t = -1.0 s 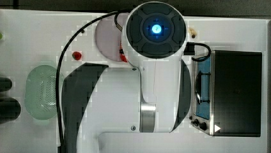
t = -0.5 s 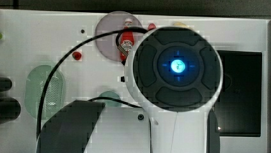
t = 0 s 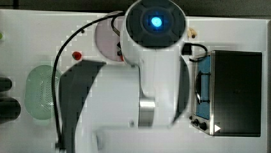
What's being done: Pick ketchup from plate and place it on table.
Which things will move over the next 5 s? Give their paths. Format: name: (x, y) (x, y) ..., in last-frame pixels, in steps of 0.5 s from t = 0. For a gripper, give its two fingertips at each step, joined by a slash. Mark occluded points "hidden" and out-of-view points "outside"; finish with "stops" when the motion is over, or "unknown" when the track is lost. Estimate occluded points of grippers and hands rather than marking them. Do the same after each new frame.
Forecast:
red ketchup bottle: (127, 42) hidden hidden hidden hidden hidden (128, 35) (129, 25) hidden (147, 58) (149, 78)
gripper: (152, 76)/(129, 56) (142, 65)/(122, 54) (142, 48)/(122, 44) (140, 47)/(121, 45) (137, 48)/(120, 46) (135, 51)/(122, 50) (136, 45)/(123, 44) (138, 38)/(123, 36) (142, 43)/(125, 39) (153, 75)/(136, 69) (153, 91)/(140, 85)

